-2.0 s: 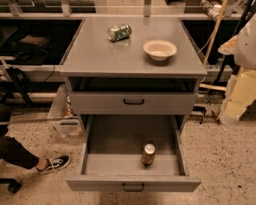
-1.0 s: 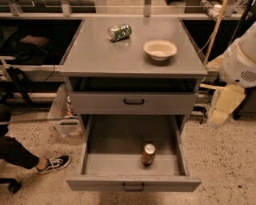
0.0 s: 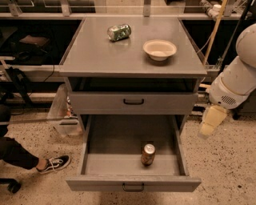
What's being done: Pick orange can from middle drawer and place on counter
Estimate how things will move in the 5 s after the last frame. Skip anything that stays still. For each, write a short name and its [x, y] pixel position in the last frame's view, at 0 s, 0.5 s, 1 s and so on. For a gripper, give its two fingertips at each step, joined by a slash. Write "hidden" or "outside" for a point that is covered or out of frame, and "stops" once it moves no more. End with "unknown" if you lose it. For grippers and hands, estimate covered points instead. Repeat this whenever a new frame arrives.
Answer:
robot gripper: [202, 136]/[206, 90] [192, 149]/[195, 108] [167, 169]/[169, 134] [149, 163]/[156, 129] [145, 158]/[155, 125] [145, 157]/[156, 126] [147, 151]/[159, 125] [148, 154]/[159, 130] [148, 157]/[159, 133] [147, 160]/[159, 136] [147, 163]/[158, 139]

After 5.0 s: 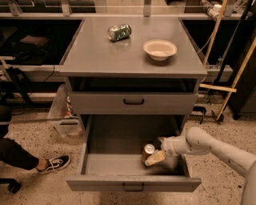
orange can: [148, 155] [148, 154] [149, 152] [148, 148] [146, 139] [145, 138] [147, 138] [148, 123] [148, 98] [147, 82] [142, 74]
robot gripper: [147, 163]/[158, 139] [146, 160]/[155, 142] [146, 156]/[154, 144] [145, 152]/[153, 140] [140, 145]/[148, 133] [140, 143]/[148, 131] [141, 143]/[149, 131] [143, 129]/[149, 117] [144, 104]/[149, 92] [141, 87]/[147, 76] [135, 78]/[142, 67]

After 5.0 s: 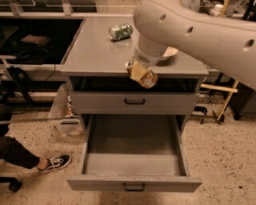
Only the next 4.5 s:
orange can: [142, 74] [142, 46] [154, 32] [180, 39] [185, 42] [179, 43] [174, 44] [175, 44] [177, 43] [178, 43]
white bowl: [160, 50] [160, 50] [160, 50] [160, 50] [157, 49] [153, 48] [149, 47] [151, 47] [152, 47] [153, 47]
robot gripper: [135, 78]/[142, 67] [134, 51]/[140, 41] [146, 37]/[151, 27] [171, 42]/[178, 32] [177, 44]/[183, 34] [172, 45]/[178, 35] [167, 46]/[173, 36] [169, 46]/[174, 35] [170, 46]/[175, 35] [171, 46]/[176, 35]

